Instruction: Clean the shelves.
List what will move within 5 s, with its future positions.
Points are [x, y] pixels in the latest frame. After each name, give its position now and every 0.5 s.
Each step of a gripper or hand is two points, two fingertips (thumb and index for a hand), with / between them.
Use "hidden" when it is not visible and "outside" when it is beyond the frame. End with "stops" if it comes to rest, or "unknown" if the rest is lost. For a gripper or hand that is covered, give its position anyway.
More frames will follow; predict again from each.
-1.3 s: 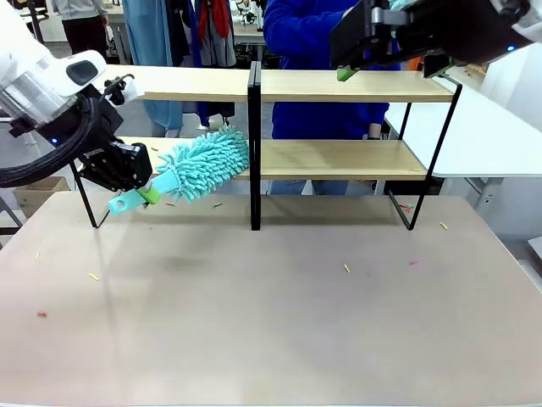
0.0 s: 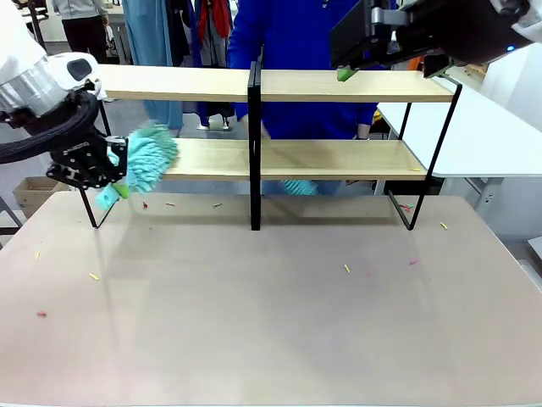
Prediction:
turquoise microfiber duster: [141, 163] [95, 160] [108, 163] [135, 179] [106, 189] [21, 85] hidden hidden hidden hidden [32, 220]
turquoise microfiber duster: [295, 176] [243, 178] hidden [229, 169] [215, 162] [150, 181] [159, 172] hidden hidden hidden [249, 181]
small red scrap: [145, 205] [145, 205] [145, 205] [145, 205] hidden hidden [95, 203] [95, 203] [95, 203] [95, 203] hidden
small orange-red scrap: [170, 204] [170, 204] [170, 204] [170, 204] hidden hidden [106, 204] stops
hand on the left: [273, 147]/[268, 153] [234, 172]/[230, 179] [226, 173]/[221, 178] [213, 138]/[207, 144] [212, 123]/[206, 130] [183, 133]/[174, 137] [188, 133]/[178, 135] [218, 154]/[210, 159] [239, 186]/[234, 193] [236, 185]/[231, 191] [237, 170]/[233, 176]
hand on the right: [351, 176]/[347, 183] [325, 184]/[324, 191] [321, 186]/[324, 193] [319, 182]/[320, 190] [317, 171]/[316, 180] [320, 165]/[318, 175] [320, 165]/[318, 175] [324, 172]/[323, 180] [330, 182]/[330, 189] [336, 185]/[337, 193] [341, 178]/[339, 185]
robot's left gripper: [124, 195]/[118, 197] [99, 184]/[92, 186] [103, 183]/[96, 185] [115, 215]/[109, 216] outside outside outside outside outside outside outside
robot's right gripper: [425, 69]/[347, 67] [425, 69]/[347, 67] [425, 69]/[347, 67] [425, 69]/[347, 67] [425, 69]/[347, 67] [425, 69]/[347, 67] [425, 69]/[347, 67] [425, 69]/[347, 67] [425, 69]/[347, 67] [415, 94]/[341, 84] [495, 197]/[462, 143]

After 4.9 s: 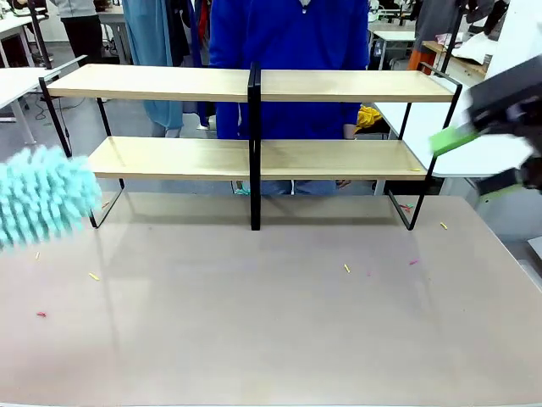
turquoise microfiber duster: [21, 203] [69, 269] [93, 259] [113, 259] [129, 260] [128, 274] [134, 289] stops
turquoise microfiber duster: [243, 181] [269, 181] [270, 181] [270, 181] [270, 181] [270, 181] [270, 181] [270, 181] [270, 181] [270, 181] [282, 181]
hand on the right: [339, 179]/[337, 187] [350, 175]/[346, 183] [353, 176]/[349, 185] [352, 176]/[347, 184] [351, 177]/[346, 184] [350, 178]/[345, 186] [349, 178]/[345, 187] [349, 178]/[345, 187] [349, 178]/[345, 187] [349, 178]/[345, 187] [341, 176]/[336, 183]
robot's left gripper: outside outside outside outside [37, 274]/[39, 273] [20, 262]/[34, 256] [3, 185]/[3, 183] outside outside stops
robot's right gripper: [477, 192]/[435, 149] [490, 230]/[464, 171] [411, 244]/[401, 202] [397, 246]/[389, 208] [401, 244]/[393, 205] [401, 244]/[393, 205] [403, 239]/[394, 198] [428, 173]/[425, 114] [454, 150]/[458, 82] [449, 155]/[450, 89] [449, 155]/[450, 88]

